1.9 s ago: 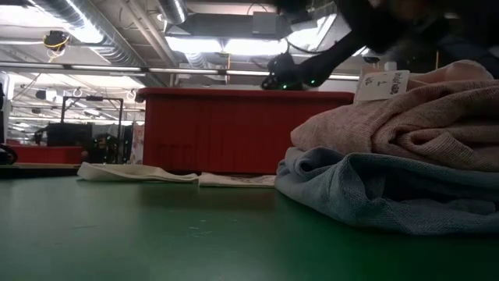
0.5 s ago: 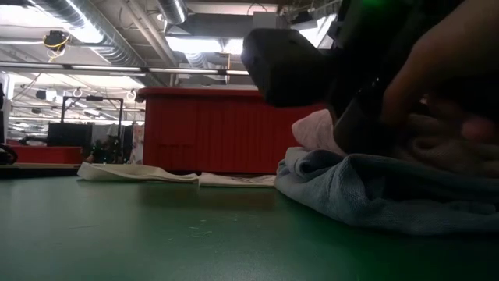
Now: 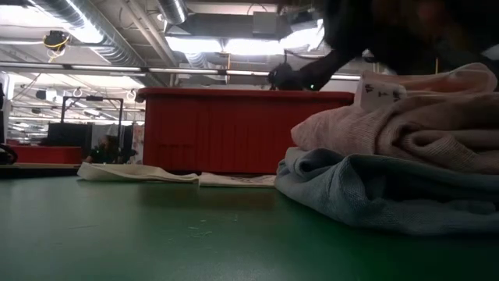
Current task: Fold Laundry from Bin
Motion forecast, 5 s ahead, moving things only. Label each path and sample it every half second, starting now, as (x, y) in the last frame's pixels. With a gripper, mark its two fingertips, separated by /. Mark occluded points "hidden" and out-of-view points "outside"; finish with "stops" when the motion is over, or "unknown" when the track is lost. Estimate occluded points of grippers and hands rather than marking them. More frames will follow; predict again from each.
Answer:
khaki shorts: hidden hidden (269, 110) (269, 87) (271, 83) (271, 83) (271, 83) (273, 82) (280, 80) (276, 77) (272, 74)
robot's left gripper: outside outside (227, 6)/(231, 4) (221, 26)/(224, 26) (220, 34)/(223, 34) (231, 66)/(234, 66) (232, 67)/(237, 69) (237, 59)/(244, 61) (244, 34)/(244, 34) outside outside
robot's right gripper: (273, 135)/(274, 135) (273, 90)/(274, 90) (280, 38)/(280, 39) outside outside outside outside outside (305, 19)/(305, 19) (307, 28)/(307, 28) (305, 31)/(311, 31)

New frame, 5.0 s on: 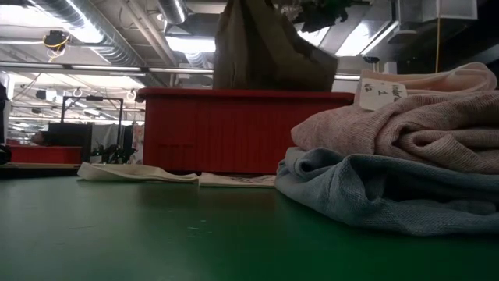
khaki shorts: (271, 73) (267, 72) (264, 70) (261, 69) (262, 66) (267, 58) (277, 48) (285, 44) stops
robot's left gripper: outside outside outside outside outside outside outside outside (252, 49)/(259, 46) (251, 59)/(259, 55) (255, 71)/(264, 69)
robot's right gripper: (305, 32)/(311, 32) (307, 4)/(313, 12) outside outside outside outside outside outside stops

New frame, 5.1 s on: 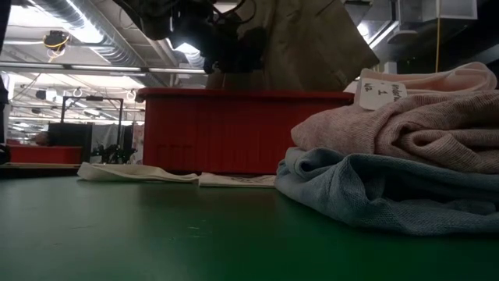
khaki shorts: (285, 44) (285, 44) (285, 44) (283, 42) (275, 36) (260, 30) (246, 26) (239, 30) (234, 33) (234, 44) (236, 70)
robot's left gripper: (255, 71)/(263, 68) (259, 70)/(268, 65) (254, 82)/(264, 79) (258, 80)/(259, 79) (241, 21)/(241, 21) outside outside outside outside outside outside

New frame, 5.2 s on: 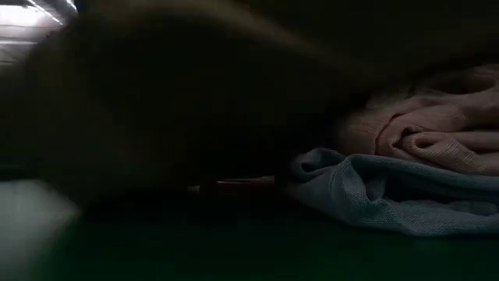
khaki shorts: (238, 90) (277, 122) (285, 131) (285, 134) (288, 139) (300, 152) stops
robot's left gripper: outside (164, 121)/(164, 101) (163, 152)/(166, 152) (128, 192)/(129, 194) (104, 194)/(104, 195) (120, 159)/(120, 159) (176, 103)/(176, 102) (190, 98)/(191, 97) stops
robot's right gripper: outside outside outside outside outside outside (443, 4)/(434, 12) (410, 100)/(407, 103) (414, 151)/(416, 151) (410, 185)/(413, 183) (414, 194)/(416, 192)

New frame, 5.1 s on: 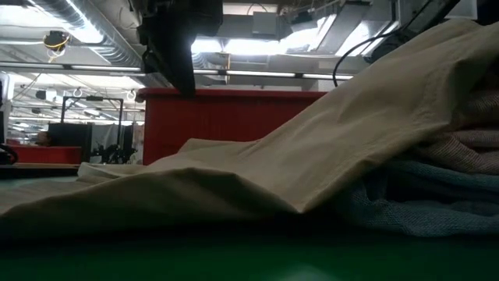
khaki shorts: (300, 152) (300, 152) (300, 152) (302, 148) (306, 140) (311, 127) (304, 128) (302, 129) (302, 129) (300, 127) (297, 126)
robot's left gripper: (192, 98)/(193, 97) (206, 94)/(207, 93) (243, 80)/(247, 75) (259, 77)/(267, 71) (258, 81)/(265, 75) (258, 74)/(263, 69) (239, 22)/(243, 10) (155, 40)/(152, 20) (119, 108)/(107, 106) (121, 144)/(110, 150) (124, 172)/(121, 175)
robot's right gripper: (414, 194)/(415, 193) (410, 171)/(411, 170) (401, 125)/(401, 125) (412, 95)/(411, 95) (395, 12)/(395, 13) outside outside outside stops

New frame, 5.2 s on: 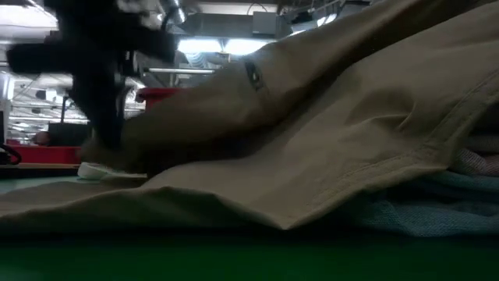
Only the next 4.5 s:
khaki shorts: (296, 125) (277, 105) (261, 105) (259, 113) (257, 121) (259, 124) (260, 127) stops
robot's left gripper: (117, 154)/(116, 155) (125, 28)/(125, 28) outside outside outside outside (24, 72)/(7, 46) (88, 156)/(96, 154) (93, 179)/(101, 176) (108, 176)/(109, 175)

